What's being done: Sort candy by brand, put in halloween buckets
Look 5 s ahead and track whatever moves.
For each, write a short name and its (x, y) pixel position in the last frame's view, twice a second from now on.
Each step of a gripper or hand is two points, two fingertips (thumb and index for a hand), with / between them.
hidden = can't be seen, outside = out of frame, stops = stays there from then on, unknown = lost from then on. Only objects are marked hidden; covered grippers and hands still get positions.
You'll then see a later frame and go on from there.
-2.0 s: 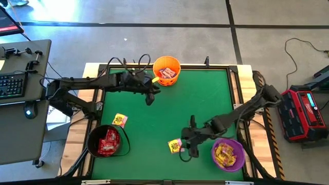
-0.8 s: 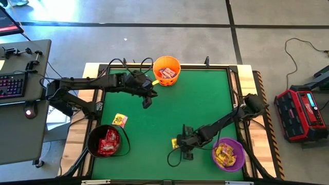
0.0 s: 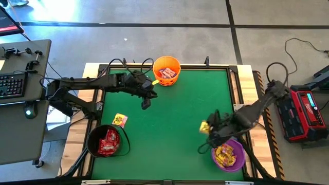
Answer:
yellow Starburst candy packet: (206, 128) (224, 145) (229, 150) (230, 151) (230, 151) hidden hidden hidden hidden hidden hidden
robot's left gripper: (157, 95)/(157, 96) (153, 93)/(153, 95) (152, 93)/(153, 95) (150, 96)/(151, 98) (139, 102)/(140, 105) (127, 107)/(129, 111) (122, 113)/(124, 119) (120, 116)/(122, 121) (120, 120)/(120, 121) (124, 119)/(124, 120) (116, 119)/(118, 123)
robot's right gripper: (212, 133)/(212, 133) (231, 149)/(231, 149) (237, 155)/(237, 155) (233, 158)/(234, 156) (230, 158)/(233, 154) (227, 154)/(228, 153) (224, 150)/(224, 150) (224, 148)/(224, 148) (228, 149)/(228, 149) (228, 149)/(228, 149) (221, 144)/(221, 143)

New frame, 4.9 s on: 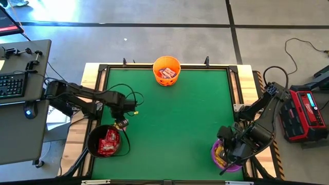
yellow Starburst candy packet: (120, 124) (122, 124) (126, 124) (132, 122) (147, 116) (161, 111) (166, 100) (168, 95) (169, 96) (188, 115) (207, 134)
robot's left gripper: (118, 119)/(119, 122) (118, 121)/(121, 125) (121, 122)/(122, 124) (129, 120)/(129, 120) (144, 116)/(144, 116) (159, 110)/(159, 110) (166, 101)/(166, 101) (166, 93)/(166, 93) (167, 96)/(167, 96) (168, 97)/(168, 99) (167, 97)/(169, 101)
robot's right gripper: (222, 144)/(222, 144) (219, 141)/(219, 141) (219, 140)/(219, 140) (219, 140)/(219, 140) (216, 137)/(216, 137) (200, 123)/(200, 123) (184, 107)/(186, 105) (169, 98)/(174, 95) (168, 94)/(171, 92) (175, 94)/(175, 94) (202, 129)/(202, 129)

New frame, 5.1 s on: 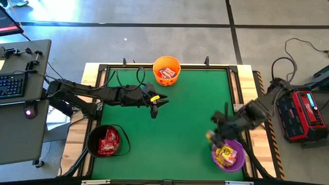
yellow Starburst candy packet: (211, 138) (218, 148) hidden hidden (224, 155) stops
robot's left gripper: (167, 97)/(169, 100) (167, 93)/(169, 97) (167, 93)/(169, 97) (167, 94)/(169, 97) (162, 88)/(163, 92) (160, 88)/(161, 92) (160, 86)/(161, 88) (161, 90)/(161, 90) (150, 87)/(150, 87) (137, 84)/(137, 84) (130, 83)/(130, 83)
robot's right gripper: (211, 137)/(211, 137) (233, 150)/(233, 150) (228, 152)/(229, 152) (224, 155)/(228, 152) (221, 155)/(224, 152) (192, 122)/(192, 122) (180, 100)/(180, 100) (180, 94)/(180, 94) (190, 92)/(190, 92) (202, 89)/(202, 89) (208, 86)/(208, 86)

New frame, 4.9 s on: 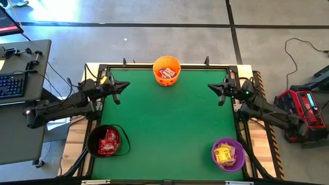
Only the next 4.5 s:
gloved human hand: outside outside outside outside outside outside (7, 136)/(20, 130) (16, 108)/(25, 103) (20, 107)/(28, 102) (20, 107)/(28, 102)
robot's left gripper: (130, 83)/(130, 83) (127, 81)/(127, 81) (123, 85)/(123, 85) (126, 85)/(126, 85) stops

